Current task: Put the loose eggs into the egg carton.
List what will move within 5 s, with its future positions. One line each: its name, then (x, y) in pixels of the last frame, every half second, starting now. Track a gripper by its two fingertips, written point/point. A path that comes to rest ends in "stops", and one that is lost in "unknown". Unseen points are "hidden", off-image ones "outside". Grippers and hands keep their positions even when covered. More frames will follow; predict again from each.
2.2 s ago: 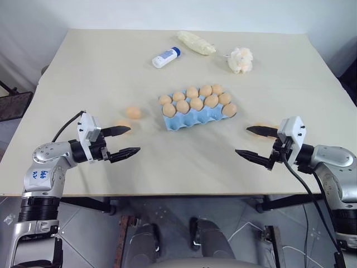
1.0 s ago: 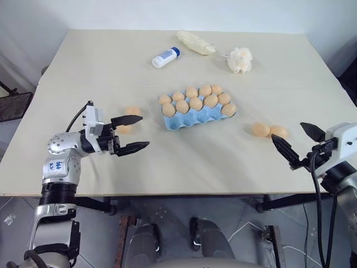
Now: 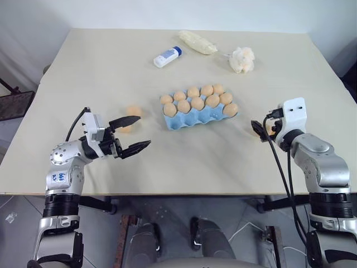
brown egg: (262, 130) (260, 130) (258, 127) (245, 112) (221, 102) (214, 110) (217, 112) (215, 112) (215, 112) (215, 112) hidden
brown egg: hidden hidden hidden hidden hidden (280, 130) hidden (280, 132) (279, 132) (281, 132) (257, 124)
left gripper: (141, 117)/(151, 141) (141, 116)/(153, 139) (141, 115)/(153, 137) (139, 114)/(152, 136) (137, 114)/(150, 136) (135, 115)/(149, 137) (133, 117)/(146, 140) (127, 121)/(139, 145) (127, 118)/(139, 142) stops
right gripper: (277, 116)/(251, 121) (267, 121)/(243, 128) (262, 120)/(242, 127) (250, 106)/(231, 111) (227, 96)/(208, 103) (225, 101)/(205, 112) (251, 104)/(230, 117) (302, 134)/(275, 143) (309, 127)/(283, 130) (294, 126)/(270, 126) (266, 118)/(243, 121)

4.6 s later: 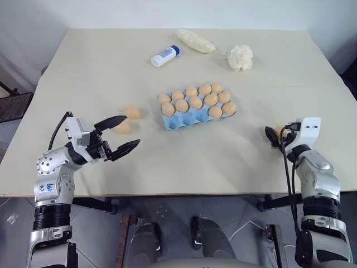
brown egg: (282, 132) (251, 122) (221, 111) (196, 111) (197, 112) (197, 113) (199, 114) (202, 114) stops
brown egg: (122, 127) (120, 128) (118, 128) (117, 128) (117, 128) (117, 128) (119, 127) (122, 127) (122, 127) (122, 126) (126, 115)
left gripper: (127, 117)/(141, 140) (124, 118)/(138, 140) (121, 119)/(136, 141) (119, 119)/(134, 142) (107, 124)/(125, 144) (94, 128)/(116, 146) (92, 125)/(115, 137) (99, 113)/(126, 120) (105, 113)/(131, 115) (110, 120)/(132, 122) (117, 113)/(135, 117)
right gripper: (290, 126)/(266, 127) (260, 116)/(237, 119) (229, 105)/(208, 111) (205, 95)/(183, 106) (225, 109)/(210, 126) (244, 122)/(236, 145) (250, 127)/(244, 151) (248, 124)/(241, 148) (243, 124)/(237, 147) stops

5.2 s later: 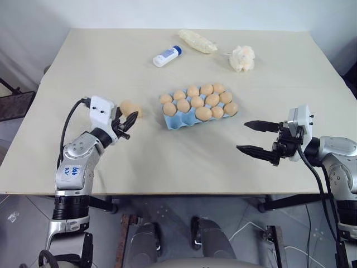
brown egg: (128, 108) (180, 100) (186, 109) (188, 113) (190, 117) stops
brown egg: (134, 112) hidden hidden hidden (136, 111) (138, 111) (138, 110) (136, 109) (155, 96) (171, 110) (176, 119)
left gripper: (120, 106)/(138, 112) (175, 97)/(186, 107) (167, 94)/(181, 106) (150, 88)/(167, 101) (127, 93)/(148, 105) (111, 103)/(134, 111) (115, 102)/(138, 107) (128, 107)/(147, 109) (153, 90)/(171, 99) (170, 103)/(185, 115) (165, 96)/(179, 110)
right gripper: (244, 124)/(237, 147) (244, 126)/(237, 148) (247, 126)/(239, 149) (249, 123)/(241, 147) (249, 119)/(240, 145) (243, 117)/(235, 141) (241, 118)/(233, 142) (242, 122)/(233, 144) (244, 122)/(235, 144) (248, 126)/(238, 148) (251, 125)/(241, 147)

